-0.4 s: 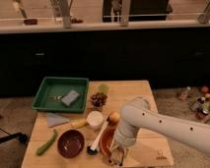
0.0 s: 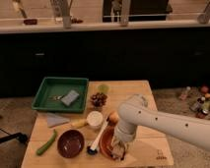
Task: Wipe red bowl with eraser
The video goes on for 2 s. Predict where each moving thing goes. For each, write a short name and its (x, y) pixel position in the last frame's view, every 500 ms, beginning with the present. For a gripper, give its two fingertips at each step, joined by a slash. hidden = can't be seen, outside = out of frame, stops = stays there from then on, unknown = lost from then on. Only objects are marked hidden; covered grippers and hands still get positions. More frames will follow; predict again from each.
pale eraser: (118, 152) (108, 149) (109, 155) (115, 154) (119, 154)
robot's right gripper: (121, 149)/(119, 149) (110, 146)/(109, 146) (111, 152)/(109, 152) (119, 155)/(118, 155) (118, 149)/(116, 149)

